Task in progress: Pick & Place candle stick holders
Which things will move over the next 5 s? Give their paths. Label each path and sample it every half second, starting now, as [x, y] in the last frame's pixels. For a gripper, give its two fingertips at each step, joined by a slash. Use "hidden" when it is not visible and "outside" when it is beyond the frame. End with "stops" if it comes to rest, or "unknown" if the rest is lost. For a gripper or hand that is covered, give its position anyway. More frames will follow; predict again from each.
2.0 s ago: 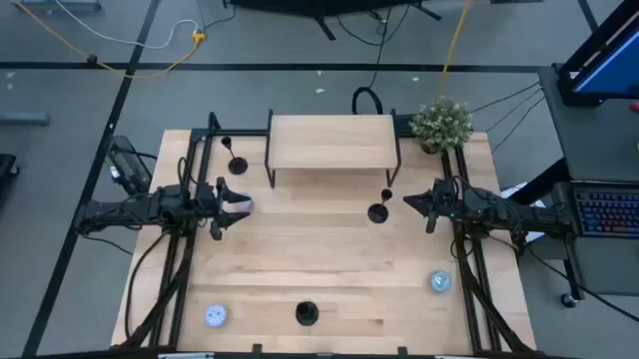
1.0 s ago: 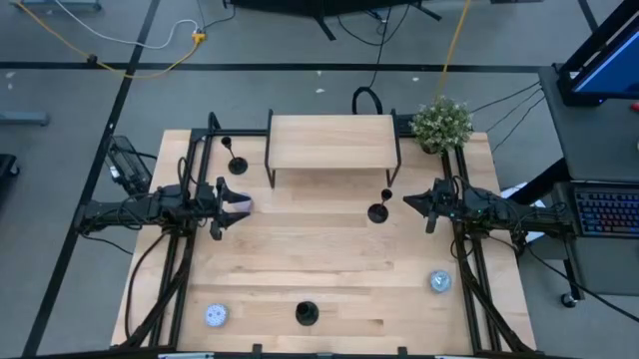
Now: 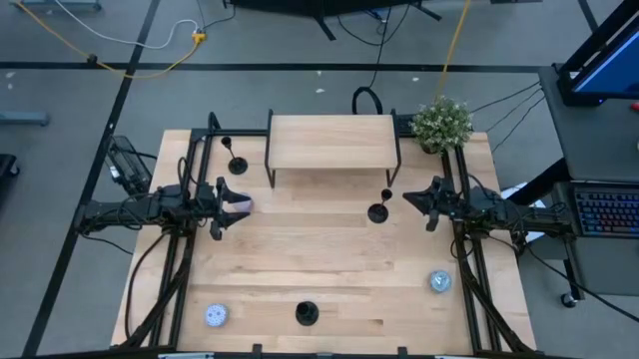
robot's left gripper: [251, 200]/[250, 214] [251, 197]/[251, 210] [227, 170]/[219, 178] [242, 173]/[248, 180] [215, 184]/[228, 190] [223, 184]/[236, 192] [225, 189]/[238, 197] [224, 192]/[244, 203] [231, 188]/[252, 199] [230, 183]/[251, 194] [227, 192]/[249, 200]

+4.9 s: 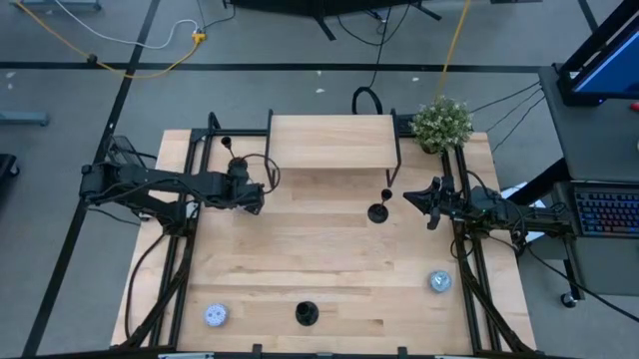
robot's left gripper: [229, 189]/[251, 198] [229, 197]/[251, 204] [229, 197]/[250, 205] [231, 198]/[252, 207] [233, 197]/[253, 207] [237, 198]/[257, 206] [241, 202]/[256, 208] [240, 202]/[255, 209] [243, 206]/[257, 212] [264, 205]/[276, 214] [283, 165]/[297, 176]

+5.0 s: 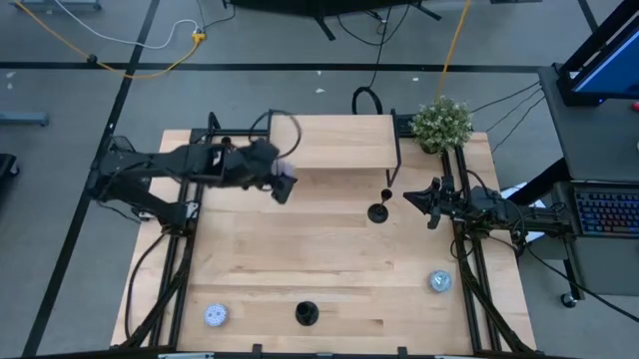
purple candle holder: [283, 169] [308, 139] hidden hidden hidden hidden hidden [286, 126] stops
robot's left gripper: [283, 165]/[297, 176] [302, 135]/[316, 148] [282, 116]/[297, 126] [284, 121]/[298, 130] [282, 120]/[296, 129] [281, 119]/[297, 130] [278, 111]/[295, 123] [263, 161]/[278, 176] [238, 205]/[253, 224] [221, 244]/[237, 263] [197, 282]/[219, 296]

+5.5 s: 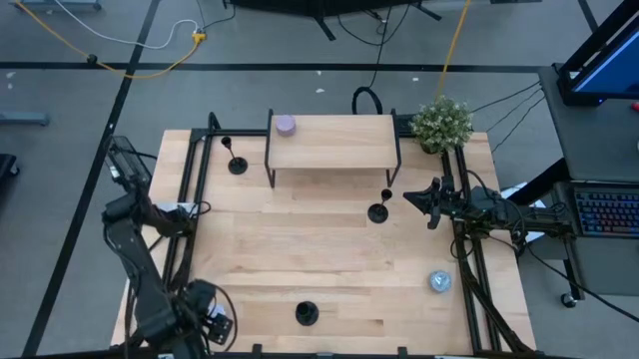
pale blue patterned candle holder: [216, 315] [216, 315] [216, 315] [216, 315] hidden hidden hidden hidden hidden hidden [286, 147]
robot's left gripper: [190, 311]/[215, 321] [198, 313]/[223, 324] [197, 317]/[222, 328] [200, 313]/[223, 325] [211, 307]/[233, 320] [211, 309]/[232, 321] [214, 310]/[231, 320] [224, 301]/[241, 310] [260, 262]/[276, 269] [287, 180]/[302, 190] [280, 146]/[295, 155]

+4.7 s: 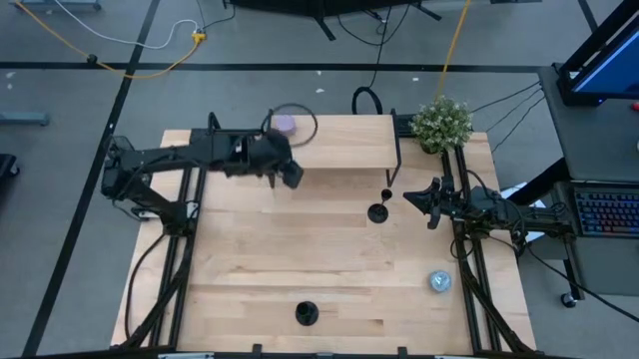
robot's left gripper: [282, 155]/[298, 165] [281, 142]/[296, 152] [280, 142]/[293, 153] [277, 145]/[291, 156] [277, 146]/[292, 159] [277, 146]/[291, 159] [277, 145]/[291, 159] [277, 145]/[291, 159] [274, 143]/[292, 159] [268, 138]/[288, 154] [276, 155]/[293, 177]

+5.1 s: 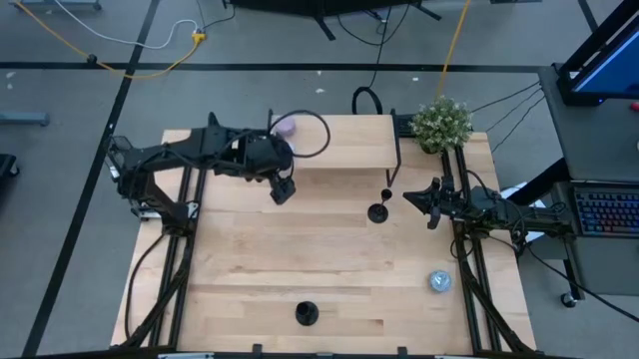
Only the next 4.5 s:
robot's left gripper: [276, 158]/[293, 180] [278, 171]/[293, 193] [280, 191]/[292, 212] [268, 207]/[273, 227] [257, 207]/[257, 227] [251, 205]/[249, 224] stops
robot's right gripper: [403, 195]/[403, 195] [403, 195]/[403, 195] [402, 202]/[402, 202] [402, 204]/[402, 204] [405, 200]/[405, 200] [414, 207]/[414, 207] [434, 249]/[434, 249] [452, 261]/[452, 261] [460, 267]/[460, 267] [452, 267]/[457, 263]

